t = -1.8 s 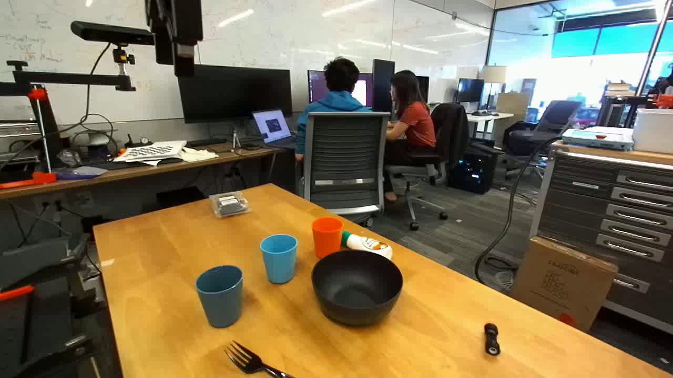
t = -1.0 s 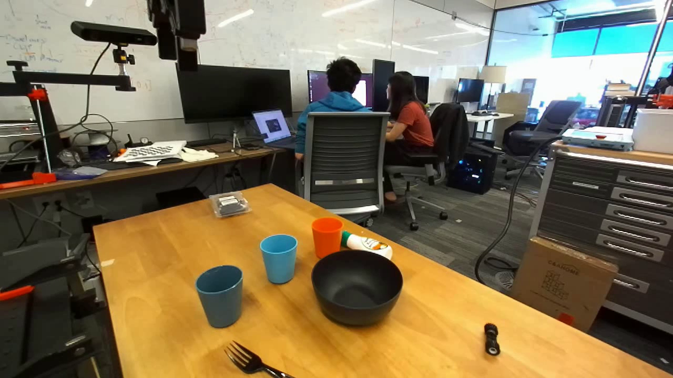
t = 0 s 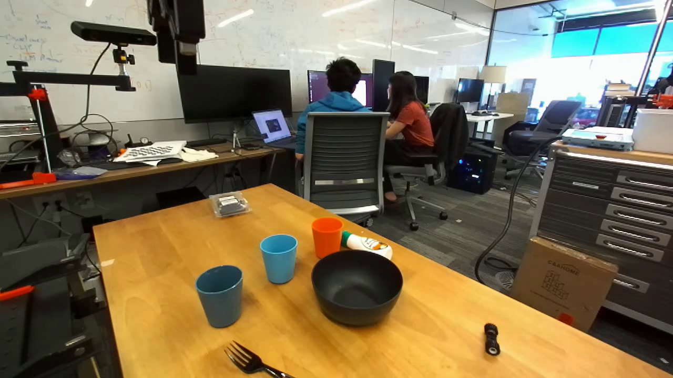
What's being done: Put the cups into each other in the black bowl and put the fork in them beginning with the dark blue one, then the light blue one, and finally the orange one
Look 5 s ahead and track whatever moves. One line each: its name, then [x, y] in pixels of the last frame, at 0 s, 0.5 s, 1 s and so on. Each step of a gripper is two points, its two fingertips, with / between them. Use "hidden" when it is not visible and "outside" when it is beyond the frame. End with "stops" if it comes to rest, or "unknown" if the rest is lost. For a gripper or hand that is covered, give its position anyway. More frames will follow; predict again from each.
dark blue cup: [220, 295] [220, 295] [220, 295] [220, 295] [220, 295] [220, 295] [220, 295] [221, 294] [225, 288] [230, 273] [238, 243]
gripper: [187, 75]/[169, 65] [200, 123]/[181, 110] [189, 183]/[171, 165] [209, 229]/[190, 205] [220, 255]/[200, 227] [223, 275]/[203, 245] [243, 292]/[221, 263] [246, 305]/[229, 281] [243, 295]/[238, 288] [242, 280]/[241, 279] [250, 251]/[248, 250]

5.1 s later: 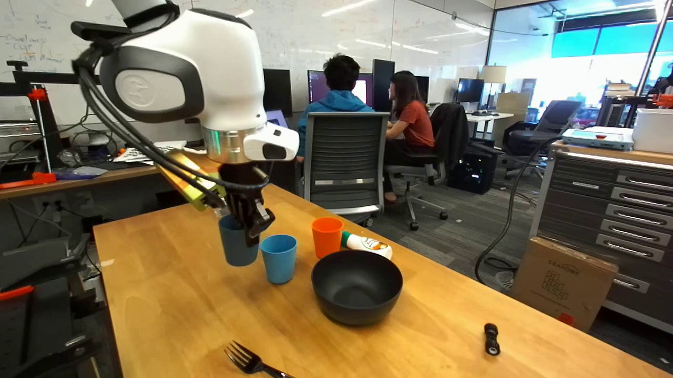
dark blue cup: [239, 238] [283, 213] [331, 210] [359, 222] [357, 252] [353, 274] [353, 281] stops
gripper: [252, 245]/[251, 244] [293, 215]/[291, 214] [349, 214]/[347, 212] [374, 229]/[372, 228] [370, 264]/[369, 262] [364, 286]/[363, 284] [371, 291]/[359, 270] [345, 238]/[322, 212] [287, 220]/[261, 194] [273, 245]/[248, 220] [285, 266]/[263, 240]

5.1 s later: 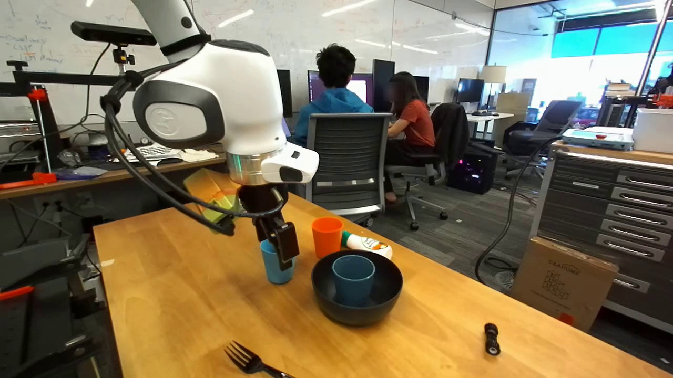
light blue cup: [279, 258] [280, 258] [282, 258] [283, 257] [278, 256] [278, 238] [317, 224] [344, 245] [349, 252] stops
gripper: [285, 267]/[264, 241] [292, 268]/[274, 240] [301, 263]/[288, 243] [292, 262]/[290, 258] [288, 260]/[287, 258] [284, 241]/[283, 240] [329, 217]/[327, 216] [361, 241]/[359, 240] [370, 254]/[368, 252] [367, 245]/[365, 243] [362, 259]/[359, 255]

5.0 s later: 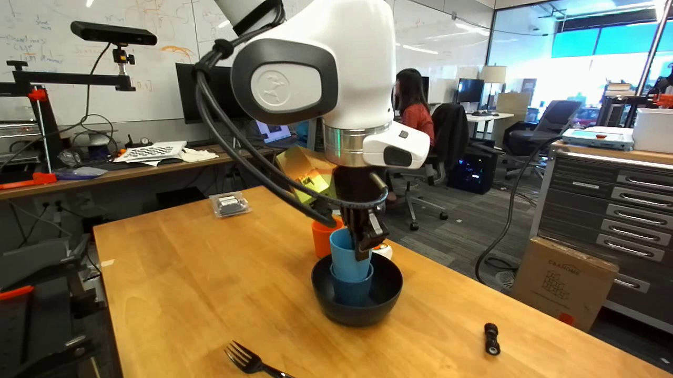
light blue cup: [350, 256] [351, 273] stops
gripper: [362, 259]/[359, 255] [365, 267]/[348, 243] [328, 248]/[306, 219] [289, 227]/[263, 202] [307, 222]/[277, 205] [332, 228]/[304, 209] [344, 215]/[320, 195] [347, 224]/[325, 204] [344, 233]/[322, 213] [339, 234]/[318, 215] [340, 246]/[320, 227]

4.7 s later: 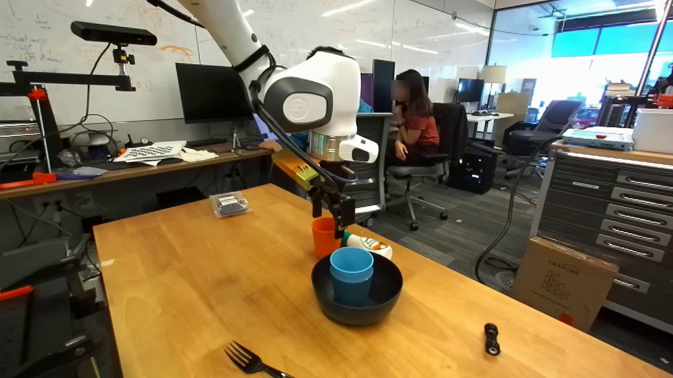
orange cup: [327, 237] [327, 237] [327, 237] [327, 237] [326, 238] [325, 238] [323, 238] [320, 238] [320, 230] [324, 214] [327, 197]
gripper: [339, 238]/[318, 219] [339, 248]/[320, 229] [339, 247]/[322, 227] [338, 246]/[325, 225] [334, 247]/[324, 225] [330, 252]/[323, 234] [326, 247]/[325, 242] [326, 241]/[326, 240] [321, 237]/[320, 236] [323, 215]/[322, 214] [332, 191]/[331, 190]

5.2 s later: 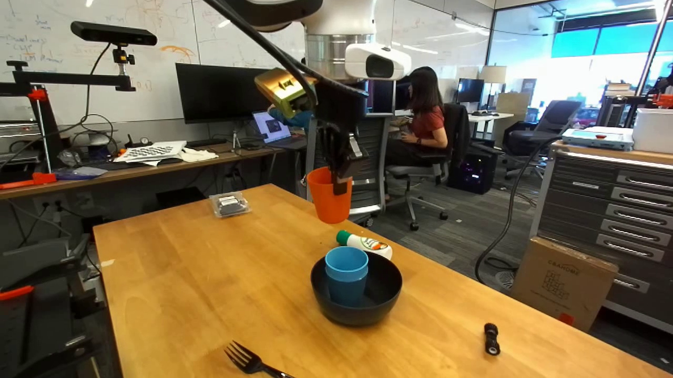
orange cup: [330, 194] [338, 221] [345, 245] [345, 251] [345, 257] [345, 262] stops
gripper: [340, 194]/[339, 193] [351, 224]/[350, 222] [357, 248]/[355, 246] [357, 245]/[356, 243] [349, 257]/[348, 256] [356, 269]/[354, 267] [360, 272]/[352, 258] [365, 266]/[343, 236] [339, 225]/[312, 199] [275, 236]/[248, 210] [217, 266]/[188, 234]

